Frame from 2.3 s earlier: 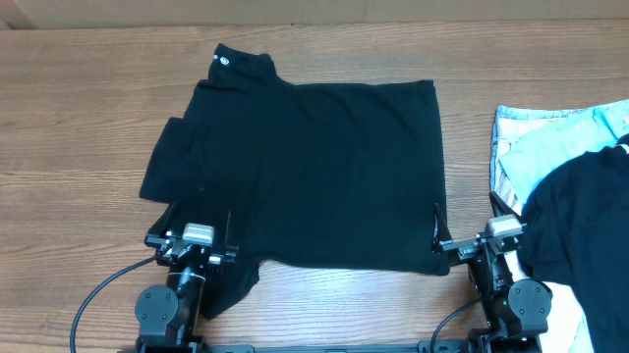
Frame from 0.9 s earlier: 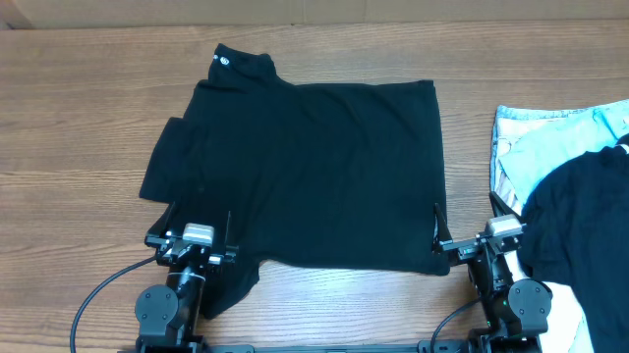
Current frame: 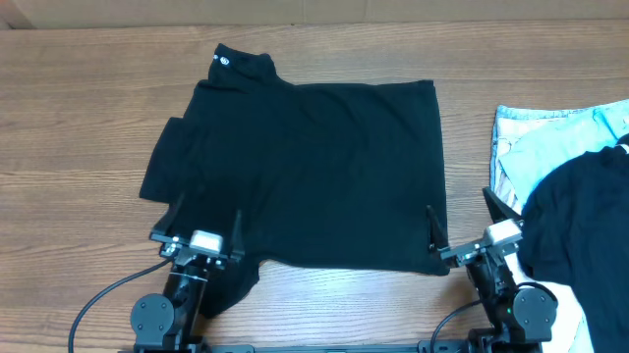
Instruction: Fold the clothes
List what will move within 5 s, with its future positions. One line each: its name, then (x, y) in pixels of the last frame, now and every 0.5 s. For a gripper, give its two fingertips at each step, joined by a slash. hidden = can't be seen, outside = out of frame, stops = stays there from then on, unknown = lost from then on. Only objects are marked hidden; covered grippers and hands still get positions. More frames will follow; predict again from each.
robot's left gripper: (182, 195)/(237, 211) (159, 182)/(224, 201) (186, 188)/(239, 204) (225, 214)/(268, 220) (201, 237)/(247, 222) (171, 265)/(218, 238) (163, 284)/(207, 252) (182, 305)/(212, 273) (192, 299)/(210, 277) (203, 291)/(203, 290) (190, 258)/(190, 258)
robot's right gripper: (430, 209)/(483, 189) (433, 217)/(482, 198) (406, 199)/(445, 202) (417, 230)/(456, 250) (430, 250)/(459, 267) (434, 267)/(446, 276) (437, 256)/(441, 259) (436, 252)/(441, 256) (436, 254)/(441, 257) (437, 257)/(442, 261) (440, 252)/(440, 252)

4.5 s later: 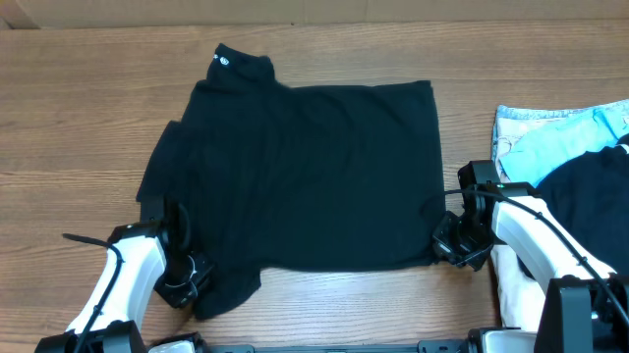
black T-shirt: (297, 177) (296, 176) (296, 170) (296, 162) (296, 154) stops
robot's left gripper: (203, 291)/(203, 290) (190, 258)/(190, 258) (193, 234)/(193, 234) (189, 230)/(190, 230) (184, 200)/(185, 199) (194, 192)/(195, 191) (202, 197)/(205, 194) (201, 187)/(206, 182) (205, 178)/(212, 172) (197, 187)/(217, 169) (208, 207)/(240, 189)
robot's right gripper: (437, 257)/(442, 261) (440, 252)/(440, 252) (432, 229)/(432, 229) (426, 207)/(426, 207) (428, 196)/(428, 196) (429, 185)/(431, 187) (428, 175)/(432, 178) (429, 180)/(433, 183) (430, 183)/(434, 186) (429, 180)/(438, 188) (418, 189)/(433, 199)

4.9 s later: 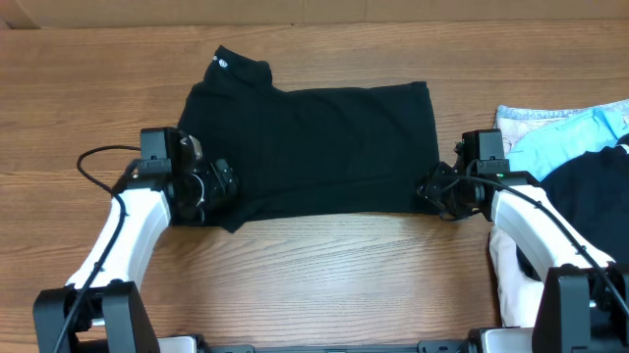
robot's left gripper: (210, 199)/(239, 181) (183, 204)/(225, 184) (174, 223)/(216, 201) (206, 256)/(235, 238) (215, 237)/(227, 230) (228, 224)/(228, 224) (231, 213)/(231, 213) (228, 234)/(248, 225) (225, 234)/(240, 227) (232, 223)/(232, 222) (232, 188)/(232, 187)
robot's right gripper: (418, 187)/(433, 197) (417, 191)/(434, 202) (418, 195)/(439, 207) (417, 196)/(440, 210) (416, 198)/(441, 213) (416, 198)/(441, 213) (416, 198)/(441, 213) (415, 197)/(443, 213) (415, 197)/(443, 214) (414, 196)/(444, 214) (410, 196)/(447, 218)

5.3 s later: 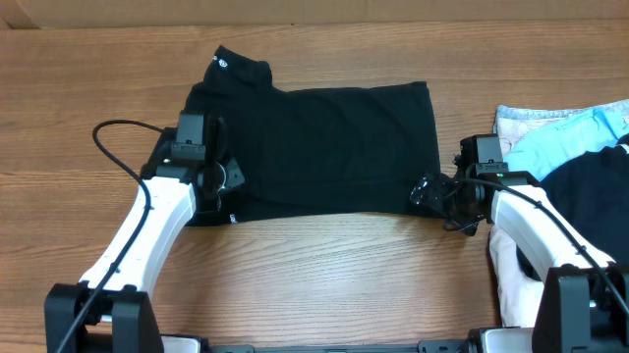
robot's left gripper: (222, 180)/(232, 174) (225, 209)/(225, 209) (233, 216)/(233, 216) (233, 178)/(233, 178) (225, 163)/(225, 163) (218, 204)/(218, 204) (206, 163)/(206, 163) (212, 207)/(212, 207) (203, 155)/(203, 154) (183, 186)/(198, 179) (171, 193)/(184, 187)

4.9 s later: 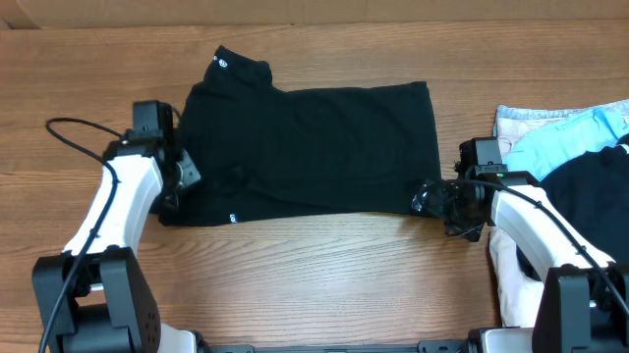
robot's left gripper: (169, 188)/(179, 182) (173, 193)/(186, 187) (178, 196)/(187, 192) (182, 190)/(183, 190) (187, 158)/(188, 158) (188, 169)/(191, 168) (194, 185)/(194, 185) (212, 145)/(212, 145) (206, 172)/(214, 168) (235, 178)/(236, 177) (245, 172)/(245, 172)

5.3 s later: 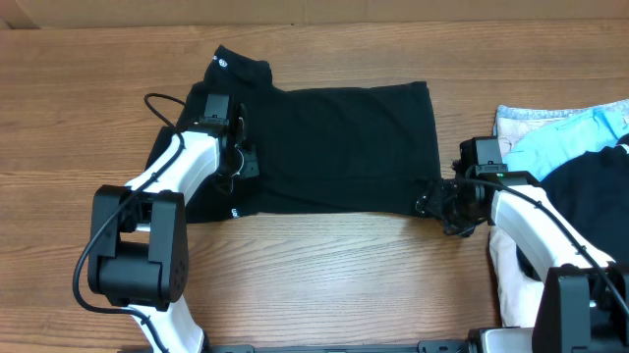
robot's left gripper: (246, 176)/(246, 176) (240, 183)/(240, 183) stops
robot's right gripper: (415, 207)/(442, 223) (424, 198)/(427, 200) (422, 185)/(424, 186) (424, 183)/(444, 194) (413, 184)/(428, 190) (404, 179)/(423, 187) (410, 164)/(432, 172) (409, 172)/(428, 178) (421, 173)/(422, 173) (429, 149)/(429, 149) (430, 160)/(430, 160)

